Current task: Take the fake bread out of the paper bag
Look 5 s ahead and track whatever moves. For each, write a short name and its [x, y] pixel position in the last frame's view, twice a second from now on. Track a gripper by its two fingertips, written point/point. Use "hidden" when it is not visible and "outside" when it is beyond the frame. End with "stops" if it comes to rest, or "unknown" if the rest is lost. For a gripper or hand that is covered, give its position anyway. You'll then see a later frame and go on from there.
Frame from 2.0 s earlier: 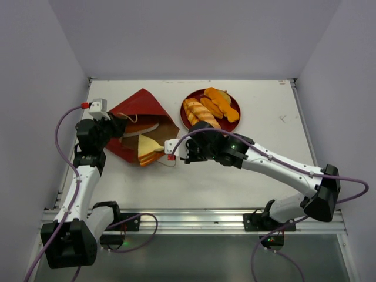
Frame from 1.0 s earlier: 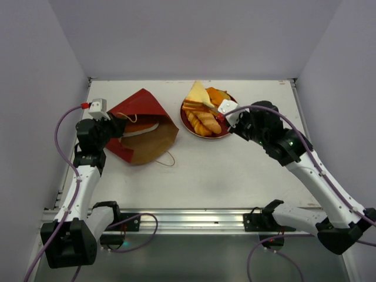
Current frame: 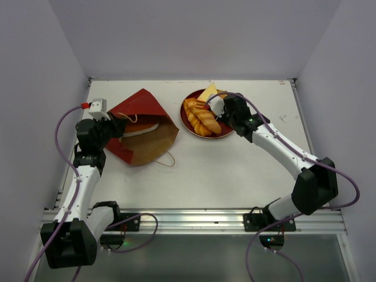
metal tongs: [227, 116] [229, 118] [233, 122] [202, 153] [167, 140] [157, 141] [154, 139] [155, 139] [169, 138] [163, 142] [163, 142]
robot's right gripper: [233, 118]/[235, 116] [232, 119]/[237, 112] [229, 124]/[233, 117] [204, 156]/[203, 149] [176, 140]/[176, 133] [168, 140]/[167, 132] [167, 138]/[167, 130] [168, 138]/[167, 132] [173, 133]/[173, 128] [172, 142]/[172, 136] [172, 140]/[172, 132]

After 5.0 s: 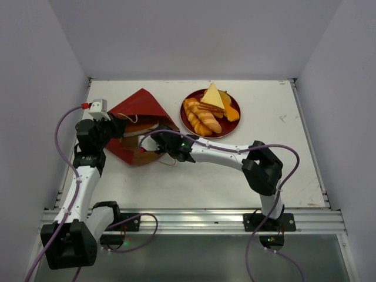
oval orange and white bread: [138, 127] [138, 129] [139, 130] [140, 131] [141, 133] [145, 146] [156, 149] [176, 150] [176, 150] [176, 149] [176, 146]
metal tongs: [163, 142] [159, 140] [159, 139] [159, 139] [161, 139] [177, 149] [192, 153] [208, 153] [201, 152] [197, 157] [192, 159]
robot's right gripper: [172, 139]/[172, 132] [169, 137]/[168, 129] [169, 138]/[168, 129] [168, 134]/[168, 132] [171, 137]/[171, 134] [184, 147]/[184, 144] [199, 152]/[199, 148] [207, 152]/[207, 149] [206, 158]/[207, 150] [207, 160]/[208, 151] [208, 158]/[208, 154]

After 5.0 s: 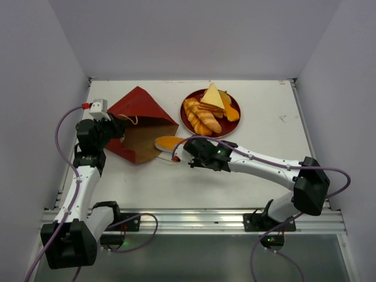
metal tongs: [192, 159] [197, 157] [203, 153] [200, 155] [199, 156] [194, 158] [188, 161] [193, 158] [205, 153] [223, 148] [223, 156]
robot's right gripper: [208, 158]/[208, 154] [208, 155]/[209, 150] [209, 153]/[211, 146] [209, 157]/[211, 146] [207, 159]/[209, 148] [209, 161]/[210, 150] [210, 159]/[210, 153] [210, 154]/[211, 150] [211, 152]/[212, 148] [227, 151]/[229, 145] [221, 161]/[224, 157]

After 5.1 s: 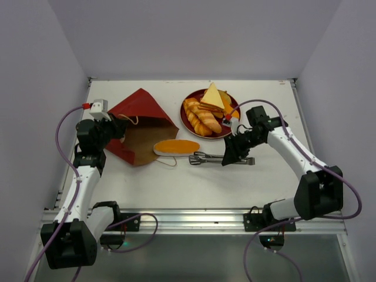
oval orange and white bread: [176, 148] [176, 148] [176, 148] [176, 148] [175, 147] [181, 129] [190, 112] [205, 114] [214, 116] stops
metal tongs: [221, 159] [224, 156] [226, 155] [223, 150] [220, 149] [229, 136] [240, 126] [251, 130] [258, 131] [261, 130] [264, 128]
robot's right gripper: [222, 164]/[226, 160] [229, 158]/[234, 158] [227, 156]/[231, 158] [224, 151]/[227, 154] [223, 151]/[223, 151] [237, 132]/[237, 132] [243, 131]/[243, 131] [254, 134]/[254, 134] [260, 134]/[261, 134] [263, 133]/[264, 134] [267, 131]/[268, 133]

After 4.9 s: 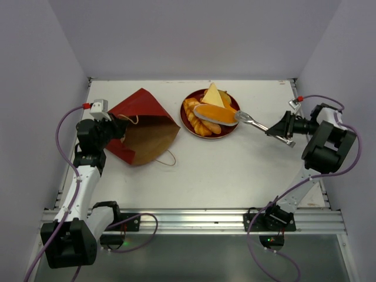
red paper bag: [142, 127] [142, 127] [151, 134] [156, 138] [156, 138] [156, 138] [157, 139] [157, 139] [157, 139] [152, 133] [143, 126]
small round white bun: [119, 136] [119, 136] [130, 138] [136, 139] [136, 139] [136, 140] [135, 140] [134, 140] [137, 141] [145, 150] [157, 153]
metal tongs: [264, 129] [269, 126] [239, 133] [212, 161] [187, 160] [172, 156] [159, 153] [155, 153] [161, 154] [175, 157] [193, 158]
robot's left gripper: [126, 121]/[127, 121] [127, 121]/[127, 121] [138, 126]/[139, 126] [139, 122]/[140, 122] [139, 122]/[140, 123] [140, 123]/[141, 123] [140, 124]/[141, 124] [141, 124]/[142, 124] [140, 124]/[141, 124] [134, 121]/[135, 121] [125, 118]/[126, 117]
robot's right gripper: [266, 132]/[267, 133] [270, 129]/[272, 130] [241, 141]/[243, 135] [215, 168]/[215, 158] [181, 158]/[181, 149] [166, 154]/[165, 145] [161, 153]/[160, 144] [157, 152]/[156, 146] [160, 150]/[160, 148] [178, 149]/[178, 146] [203, 159]/[203, 156]

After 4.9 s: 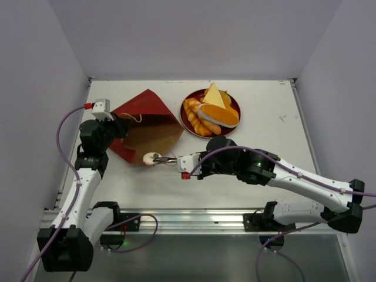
red paper bag: [145, 127] [137, 122] [136, 130] [134, 131] [133, 132] [133, 132] [133, 132] [133, 132] [133, 132] [134, 131] [141, 121]
small round white bun: [152, 159] [175, 136] [179, 130] [184, 120] [189, 117] stops
metal tongs: [187, 162] [210, 146] [209, 140] [211, 130] [213, 126] [214, 126] [214, 127] [215, 129] [219, 131] [223, 135] [239, 121]
robot's left gripper: [128, 119]/[129, 119] [119, 114]/[120, 114] [119, 124]/[120, 124] [119, 127]/[120, 127] [119, 127]/[120, 127] [119, 127]/[120, 127] [119, 127]/[120, 127] [119, 127]/[120, 127] [119, 127]/[121, 127] [121, 128]/[122, 128] [120, 107]/[121, 107]
robot's right gripper: [195, 160]/[195, 157] [220, 150]/[221, 146] [210, 138]/[210, 135] [208, 128]/[208, 125] [211, 125]/[210, 122] [212, 128]/[211, 122] [213, 130]/[211, 122] [214, 132]/[211, 123] [215, 136]/[213, 126] [217, 139]/[217, 130] [240, 121]/[244, 117]

